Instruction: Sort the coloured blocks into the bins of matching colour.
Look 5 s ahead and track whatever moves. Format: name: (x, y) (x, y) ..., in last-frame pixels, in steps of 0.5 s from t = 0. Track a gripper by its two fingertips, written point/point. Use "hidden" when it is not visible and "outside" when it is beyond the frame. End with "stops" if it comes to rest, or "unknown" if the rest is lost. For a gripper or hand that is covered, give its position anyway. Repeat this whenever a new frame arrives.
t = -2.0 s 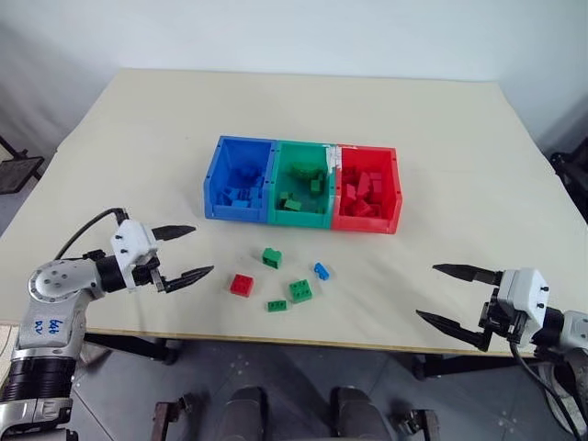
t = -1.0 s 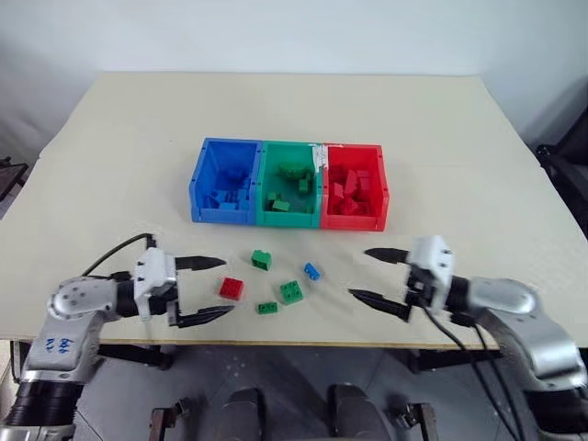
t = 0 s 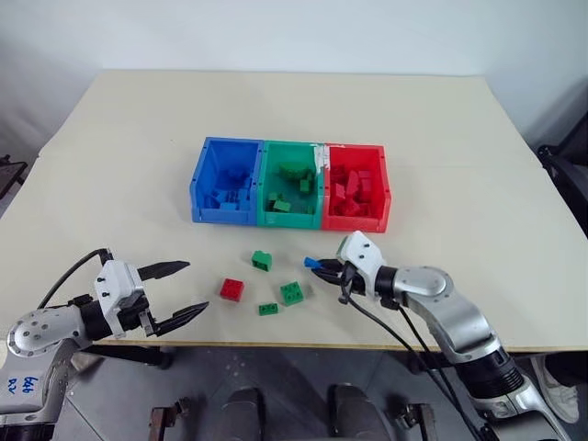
small blue block: (312, 264) (226, 185) (217, 186) (213, 196) stops
wide green block: (291, 293) (288, 295) (287, 296) (287, 297) (287, 296) (287, 296) (284, 270) (282, 229) (279, 189) (277, 181) (278, 181)
left gripper: (190, 264)/(210, 302) (145, 264)/(179, 289) (177, 257)/(202, 290) (217, 251)/(230, 293) (217, 268)/(226, 311) (200, 278)/(214, 320) (195, 269)/(212, 309) (192, 259)/(211, 298) (189, 249)/(211, 286) (210, 251)/(226, 291) (232, 268)/(241, 310)
right gripper: (316, 262)/(311, 269) (234, 184)/(227, 193) (290, 209)/(284, 233) (368, 248)/(361, 289) (330, 263)/(333, 308) (289, 273)/(295, 309) (293, 262)/(294, 289) (313, 230)/(308, 264) (333, 199)/(322, 238) (362, 229)/(352, 271) (373, 250)/(366, 296)

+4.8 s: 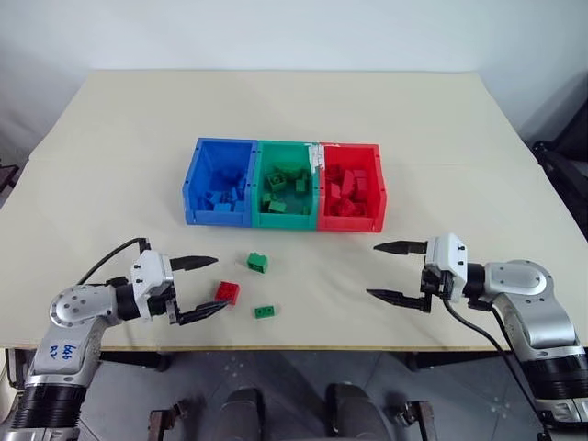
wide green block: (277, 181) (280, 181) (282, 181) (283, 182) (286, 182) stops
small flat green block: (265, 311) (266, 311) (268, 309) (269, 308) (286, 254) (303, 201) (309, 200) stops
tall green block: (257, 263) (260, 262) (263, 261) (264, 261) (266, 261) (268, 261) (266, 262) (265, 262) (263, 262) (265, 264) (281, 214)
left gripper: (219, 260)/(230, 301) (252, 279)/(258, 322) (269, 293)/(271, 324) (269, 300)/(272, 313) (281, 240)/(289, 256) (293, 180)/(305, 199) (215, 199)/(236, 231) (160, 246)/(180, 283) (233, 244)/(241, 283) (265, 251)/(269, 276) (279, 207)/(285, 222)
right gripper: (373, 247)/(366, 290) (372, 253)/(368, 304) (380, 266)/(377, 321) (391, 279)/(390, 334) (411, 256)/(397, 304) (431, 233)/(403, 273) (402, 234)/(384, 278) (377, 247)/(371, 295) (394, 263)/(384, 309) (407, 273)/(393, 318) (426, 255)/(400, 294)

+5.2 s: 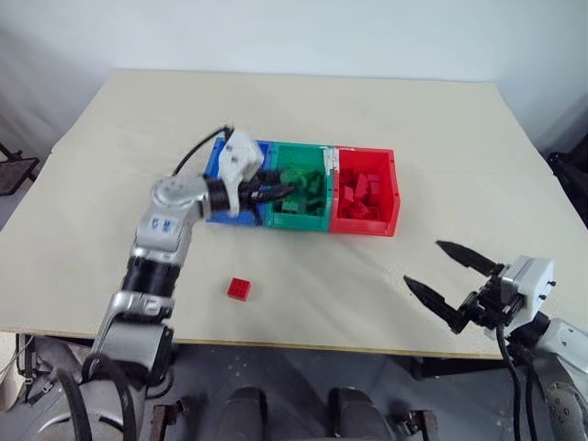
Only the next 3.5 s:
square red block: (239, 289) (234, 291) (232, 293) (233, 292) (233, 292) (237, 286) (325, 196) (355, 186)
left gripper: (288, 174)/(295, 188) (254, 182)/(270, 208) (199, 206)/(219, 240) (186, 246)/(200, 288) (230, 269)/(229, 310) (241, 277)/(238, 297) (323, 186)/(334, 209) (353, 164)/(368, 193)
right gripper: (435, 242)/(403, 277) (417, 232)/(390, 271) (386, 235)/(370, 279) (374, 251)/(368, 298) (395, 276)/(389, 322) (407, 283)/(395, 329) (465, 249)/(428, 277) (461, 255)/(419, 283)

